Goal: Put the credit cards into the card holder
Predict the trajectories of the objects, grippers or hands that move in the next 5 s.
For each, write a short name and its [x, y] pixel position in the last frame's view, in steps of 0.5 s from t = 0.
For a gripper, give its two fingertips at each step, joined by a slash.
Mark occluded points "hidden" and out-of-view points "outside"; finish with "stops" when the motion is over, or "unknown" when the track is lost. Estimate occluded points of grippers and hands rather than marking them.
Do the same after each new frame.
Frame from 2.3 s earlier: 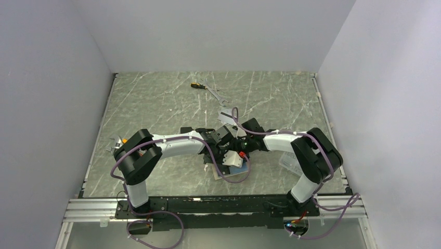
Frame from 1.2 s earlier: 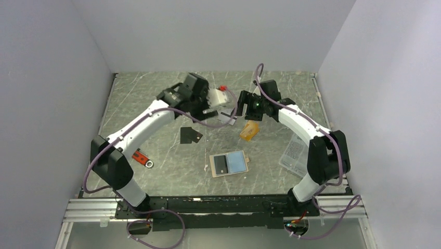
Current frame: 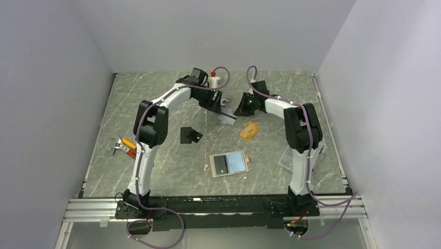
silver card with black stripe: [228, 116] [228, 117] [228, 118] [228, 118] [228, 118] [229, 118] [232, 116] [232, 116] [230, 122] [228, 129] [228, 131]
robot's left gripper: [213, 110]/[221, 114] [215, 113]/[222, 116] [215, 115]/[222, 117] [217, 116]/[223, 117] [218, 119]/[223, 119] [221, 119]/[221, 119] [225, 118]/[225, 118] [224, 113]/[224, 113] [220, 122]/[220, 122] stops
robot's right gripper: [235, 114]/[236, 114] [235, 114]/[236, 115] [235, 116]/[236, 116] [235, 116]/[235, 116] [235, 116]/[235, 116] [235, 116]/[235, 116] [239, 105]/[245, 108] [237, 110]/[240, 111] [227, 118]/[229, 117] [229, 123]/[230, 122] [227, 129]/[227, 129]

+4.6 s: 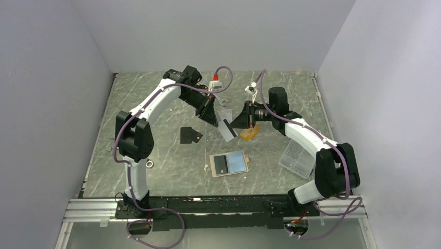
silver card with black stripe: [227, 130] [229, 132] [239, 153] [245, 158] [246, 159] stops
robot's left gripper: [218, 125]/[218, 125] [217, 124]/[218, 125] [214, 149]/[214, 155] [216, 156]/[216, 161] [215, 158]/[215, 162] [214, 157]/[214, 160] stops
robot's right gripper: [229, 126]/[229, 125] [228, 130]/[228, 129] [239, 155]/[239, 155] [248, 156]/[248, 156] [247, 160]/[248, 160] stops

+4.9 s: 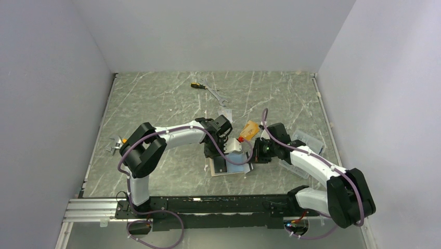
silver card with black stripe: [247, 162] [246, 164] [245, 165] [242, 165] [239, 165] [237, 165] [239, 167] [242, 165] [239, 168] [236, 168] [233, 168]
robot's left gripper: [213, 156]/[213, 158] [213, 156]/[213, 158] [213, 156]/[213, 158] [213, 156]/[213, 158] [216, 153]/[216, 154] [230, 150]/[230, 152] [229, 156]/[229, 158] [228, 156]/[227, 158] [226, 156]/[226, 158] [219, 149]/[219, 151] [208, 143]/[209, 145]
robot's right gripper: [248, 161]/[248, 161] [247, 163]/[247, 163] [247, 163]/[248, 163] [243, 164]/[243, 164] [240, 164]/[240, 164] [240, 164]/[240, 165] [239, 166]/[240, 166] [244, 164]/[244, 164] [239, 168]/[239, 168] [237, 164]/[238, 164] [238, 164]/[238, 164]

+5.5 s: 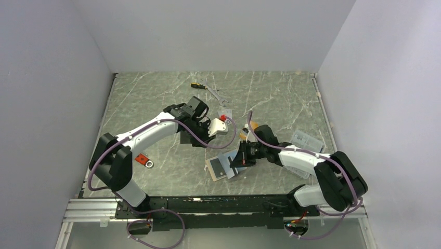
silver card with black stripe: [229, 167] [229, 169] [229, 169] [233, 159] [235, 159] [235, 158] [234, 158] [231, 159] [227, 161] stops
robot's left gripper: [206, 144]/[207, 147] [210, 149]/[210, 151] [211, 152]/[211, 154] [205, 122]/[206, 144] [183, 105]/[188, 128] [189, 136]/[189, 156] [195, 146]/[192, 165] [207, 158]/[202, 170] [214, 165]/[210, 171] [214, 168]/[210, 172] [213, 169]/[211, 171]
robot's right gripper: [230, 166]/[231, 166] [226, 167]/[226, 167] [229, 168]/[229, 168] [231, 156]/[231, 156] [236, 157]/[237, 157] [236, 159]/[237, 159] [237, 159]/[237, 159] [230, 159]/[230, 159] [224, 161]/[225, 161] stops

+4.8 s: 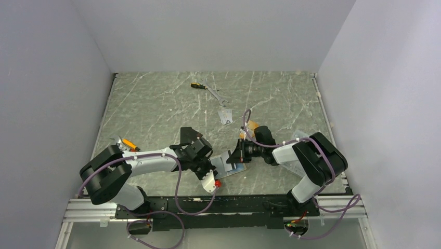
robot's left gripper: [213, 169]/[211, 171] [213, 169]/[212, 171] [213, 169]/[212, 171] [213, 170]/[212, 170] [213, 170]/[212, 171] [213, 170]/[212, 170] [213, 169]/[212, 170] [213, 169]/[212, 170] [213, 168]/[213, 168] [223, 158]/[223, 158] [220, 163]/[219, 163]

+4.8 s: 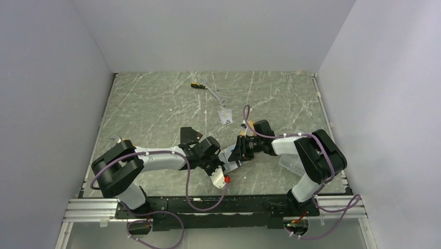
silver card with black stripe: [233, 161] [233, 158] [232, 156] [231, 153] [230, 154] [229, 158] [229, 161] [227, 162] stops
robot's right gripper: [228, 159]/[231, 160] [232, 157]/[234, 158] [233, 154]/[234, 154] [231, 151]/[232, 151] [230, 153]/[230, 153] [230, 157]/[231, 157] [230, 160]/[230, 160] [228, 161]/[228, 161] [226, 162]/[226, 162] [224, 161]/[228, 161] [231, 160]/[234, 160]

